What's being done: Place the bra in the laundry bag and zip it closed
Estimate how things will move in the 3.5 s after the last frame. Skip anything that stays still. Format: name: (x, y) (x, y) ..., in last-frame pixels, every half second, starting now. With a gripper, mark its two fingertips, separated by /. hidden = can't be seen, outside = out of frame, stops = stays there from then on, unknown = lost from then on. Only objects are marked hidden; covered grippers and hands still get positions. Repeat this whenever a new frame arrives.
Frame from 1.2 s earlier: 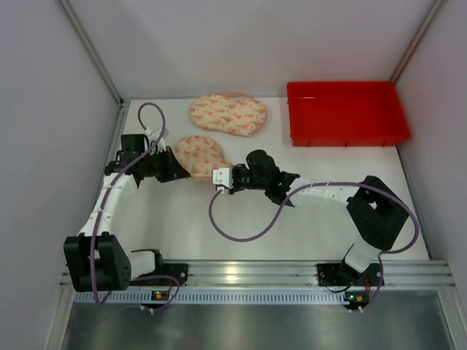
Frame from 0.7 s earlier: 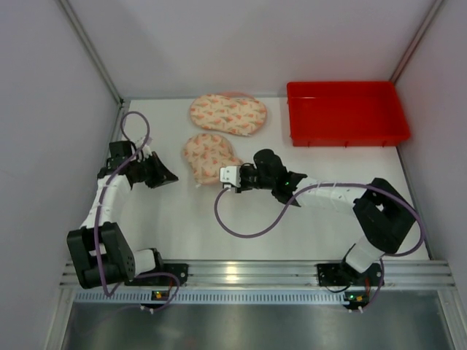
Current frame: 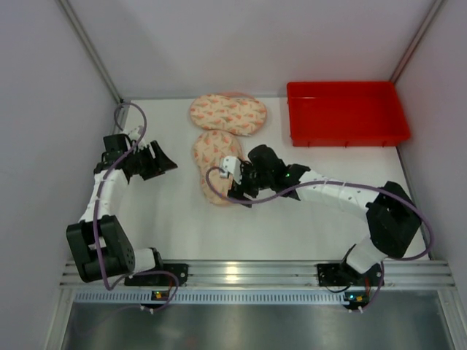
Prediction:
floral mesh laundry bag: (222, 167) (222, 169) (222, 175) (216, 190) (214, 189) (214, 153) (223, 107) (234, 111)
robot's left gripper: (165, 171)/(176, 166) (187, 124)/(199, 125) (203, 148)/(203, 148) (180, 168)/(180, 168) (177, 178)/(177, 178) (176, 158)/(176, 158) (191, 94)/(191, 94) (188, 114)/(202, 109)
robot's right gripper: (233, 199)/(237, 180) (251, 184)/(267, 186) (251, 187)/(267, 190) (253, 183)/(268, 187) (254, 206)/(259, 209) (243, 155)/(243, 155) (259, 95)/(259, 95) (257, 106)/(276, 107)

